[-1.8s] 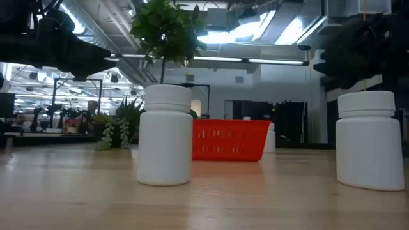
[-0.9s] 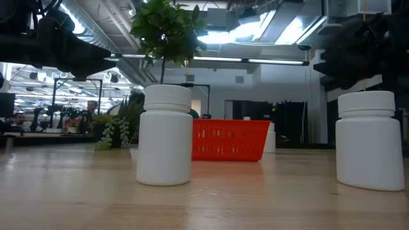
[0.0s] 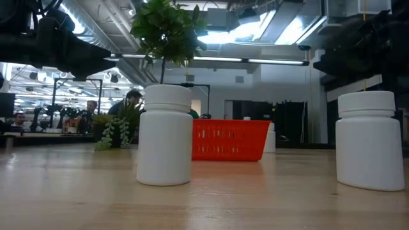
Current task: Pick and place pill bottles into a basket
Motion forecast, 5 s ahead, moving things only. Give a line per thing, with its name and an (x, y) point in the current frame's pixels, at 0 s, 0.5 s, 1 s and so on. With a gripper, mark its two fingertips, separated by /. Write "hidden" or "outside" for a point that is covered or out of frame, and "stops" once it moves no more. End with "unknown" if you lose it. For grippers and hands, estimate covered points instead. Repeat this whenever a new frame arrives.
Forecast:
robot's left gripper: (116, 65)/(111, 55) (116, 65)/(111, 55) (116, 63)/(111, 52) (116, 65)/(112, 49) (114, 68)/(116, 54) (113, 69)/(116, 54) (113, 69)/(116, 54) (113, 70)/(116, 55) (115, 69)/(113, 52) (113, 67)/(104, 47) (114, 69)/(106, 49)
robot's right gripper: (321, 55)/(314, 62) (321, 55)/(314, 62) (321, 55)/(314, 62) (321, 55)/(314, 62) (319, 36)/(314, 50) (321, 22)/(316, 39) outside/(322, 9) outside/(335, 21) (338, 59)/(345, 73) (356, 81)/(371, 95) (351, 100)/(370, 109)

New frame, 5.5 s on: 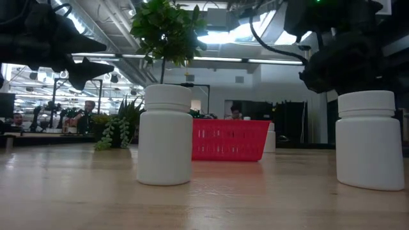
white pill bottle: hidden hidden (351, 135) (279, 82) (242, 86) (241, 112) (244, 125) (245, 131) (242, 133) (238, 136) (237, 136)
robot's left gripper: (114, 69)/(106, 50) (114, 69)/(106, 50) (114, 69)/(106, 50) (114, 69)/(108, 51) (115, 73)/(108, 55) (115, 78)/(109, 61) stops
robot's right gripper: (362, 129)/(385, 136) (360, 133)/(379, 138) (360, 129)/(370, 134) (266, 60)/(273, 70) (241, 77)/(244, 82) (242, 104)/(245, 108) (246, 120)/(249, 122) (244, 122)/(249, 124) (240, 119)/(246, 124) (225, 97)/(235, 104) (248, 99)/(255, 101)

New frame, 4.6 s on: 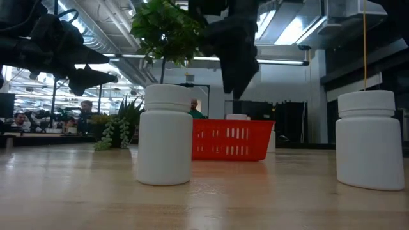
white pill bottle: (267, 137) (267, 137) (267, 137) (267, 137) (267, 137) (267, 137) (267, 137) (263, 128) (235, 87) (214, 78) (211, 109)
robot's left gripper: (115, 79)/(109, 62) (115, 79)/(109, 62) (116, 81)/(113, 65) (116, 88)/(115, 72) (115, 90)/(115, 73) (115, 91)/(115, 74) (115, 91)/(115, 75) (116, 91)/(115, 75) (116, 90)/(115, 75) (115, 90)/(110, 76) (114, 92)/(108, 77)
robot's right gripper: (227, 90)/(236, 96) (252, 100)/(258, 100) (264, 103)/(270, 105) (262, 110)/(269, 112) (261, 121)/(268, 122) (263, 132)/(269, 132) (263, 132)/(267, 132) (261, 124)/(264, 125) (226, 68)/(229, 73) (206, 65)/(210, 71) (207, 101)/(212, 104)

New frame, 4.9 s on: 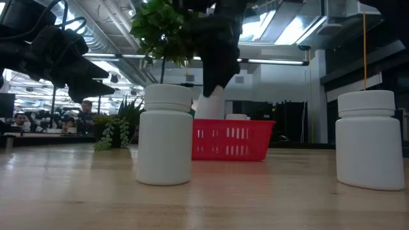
white pill bottle: (210, 107) (214, 117) (217, 127) (220, 135) stops
robot's right gripper: (206, 95)/(211, 98) (214, 119)/(218, 120) (216, 125)/(222, 127) (206, 115)/(215, 120) (160, 63)/(173, 74) (161, 77)/(174, 85) (155, 100)/(167, 107) (149, 94)/(163, 105) (150, 114)/(165, 122) (152, 118)/(166, 123) (150, 119)/(164, 124)

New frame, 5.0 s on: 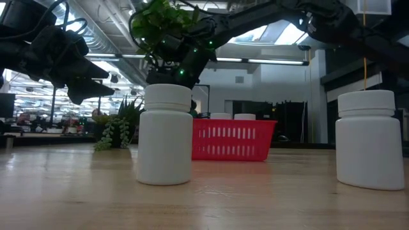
white pill bottle: hidden hidden hidden hidden (178, 85) (190, 82) (204, 57) (195, 68) (195, 88) (196, 107) (196, 125)
robot's right gripper: (150, 119)/(164, 124) (151, 125)/(164, 129) (154, 126)/(161, 128) (153, 114)/(159, 117) (171, 76)/(176, 80) (182, 72)/(186, 74) (196, 45)/(200, 51) (186, 50)/(191, 59) (187, 74)/(193, 81) (187, 97)/(192, 102) (186, 119)/(191, 123)

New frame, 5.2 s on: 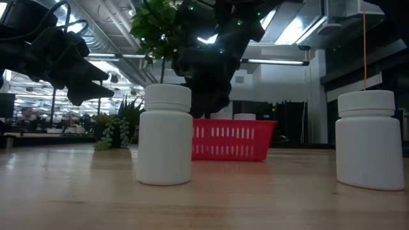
robot's left gripper: (113, 95)/(108, 79) (113, 95)/(108, 79) (115, 90)/(110, 72) (118, 76)/(111, 52) (117, 78)/(112, 54) (112, 92)/(107, 69) (110, 94)/(101, 74) (107, 95)/(97, 73) stops
robot's right gripper: (185, 124)/(190, 128) (176, 112)/(187, 119) (176, 60)/(186, 66) outside outside outside (293, 19)/(326, 58) (312, 42)/(350, 60) (365, 59)/(404, 72) (349, 73)/(384, 85) (346, 88)/(378, 98)

